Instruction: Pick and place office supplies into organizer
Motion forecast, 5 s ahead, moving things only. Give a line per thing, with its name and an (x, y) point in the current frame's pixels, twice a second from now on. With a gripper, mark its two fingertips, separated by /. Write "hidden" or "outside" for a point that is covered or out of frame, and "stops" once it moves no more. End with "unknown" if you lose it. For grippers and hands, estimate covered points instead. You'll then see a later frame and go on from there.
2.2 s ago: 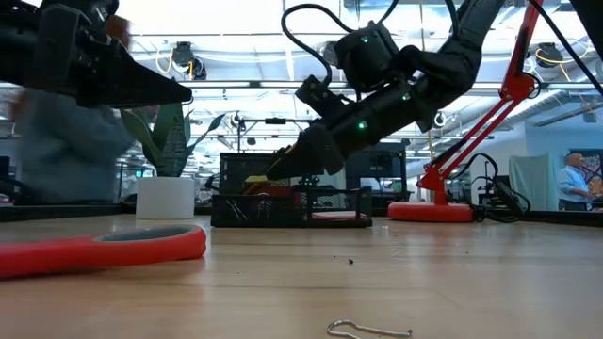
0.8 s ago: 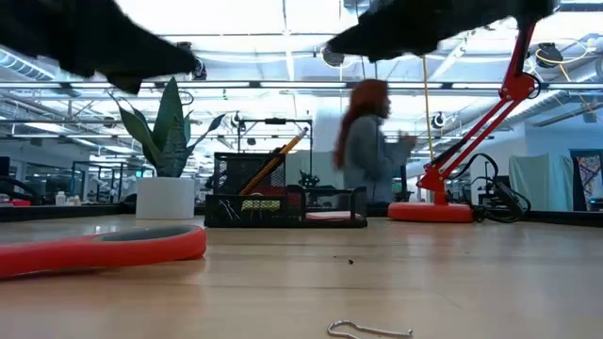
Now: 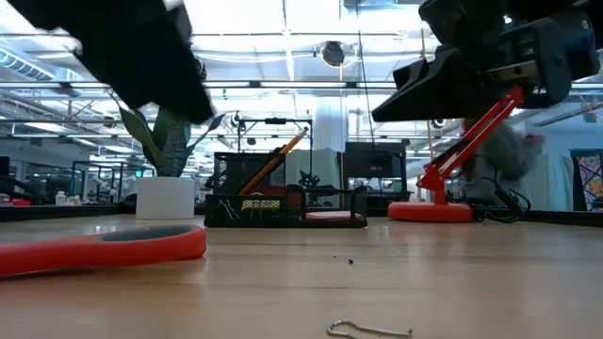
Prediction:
red-handled scissors: (99, 250) (99, 250) (99, 250) (98, 250) (97, 249) (184, 158) (273, 36) (268, 56) (260, 99) (254, 134) (261, 150)
robot's left gripper: (207, 111)/(200, 96) (200, 170)/(169, 164) (221, 189)/(186, 184) (200, 263)/(155, 272) (207, 257)/(200, 259) (291, 129)/(289, 132) outside (294, 20)/(294, 23) (285, 67)/(285, 70) (278, 107)/(278, 110) (280, 115)/(280, 118)
robot's right gripper: (377, 114)/(376, 114) (375, 108)/(373, 108) (375, 110)/(374, 110) (373, 113)/(372, 113) (373, 113)/(372, 113) (373, 114)/(372, 114) (374, 114)/(372, 114) (374, 115)/(373, 115) (377, 123)/(376, 123) stops

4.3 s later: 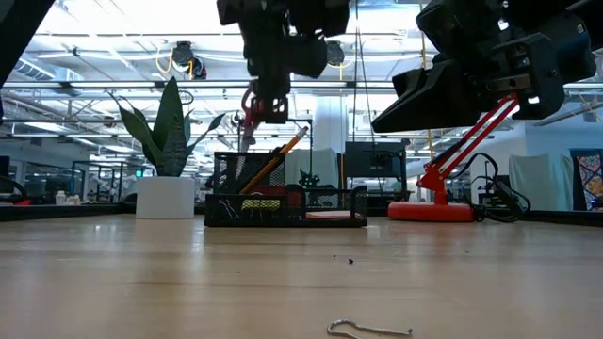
red-handled scissors: (251, 127) (258, 144) (266, 160) (270, 158) stops
robot's left gripper: (277, 91)/(277, 94) (275, 116)/(275, 119) (296, 119)/(295, 123) (300, 126)/(299, 129) (303, 125)/(301, 137) (303, 117)/(299, 137) (316, 57)/(312, 88) outside outside outside (191, 7)/(191, 6)
robot's right gripper: (377, 123)/(376, 123) (374, 126)/(373, 126) (374, 126)/(373, 126) (374, 126)/(373, 126) (374, 126)/(373, 126) (374, 126)/(373, 126) (375, 128)/(374, 128) (374, 120)/(373, 120) (335, 61)/(335, 61) (372, 46)/(372, 46) (356, 133)/(356, 133)

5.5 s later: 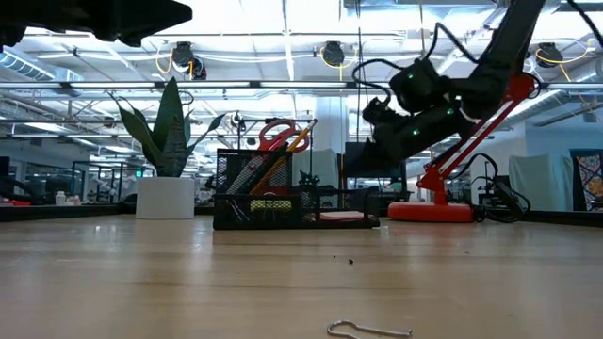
yellow binder clip: (271, 204) (270, 204) (259, 204) stops
robot's left gripper: (193, 10)/(191, 9) (193, 19)/(192, 17) (193, 22)/(192, 20) (190, 29)/(189, 29) (194, 61)/(194, 61) (164, 65)/(164, 65) (165, 67)/(164, 66) (166, 67)/(163, 66) (158, 51)/(154, 49) (147, 52)/(144, 51) (147, 52)/(143, 50)
robot's right gripper: (341, 166)/(341, 166) (337, 195)/(337, 195) (334, 202)/(334, 202) (347, 117)/(347, 117) (420, 106)/(420, 106) (443, 105)/(443, 105) (443, 101)/(443, 101) (443, 101)/(443, 101) (472, 67)/(472, 67) (485, 40)/(485, 40) (484, 46)/(484, 46)

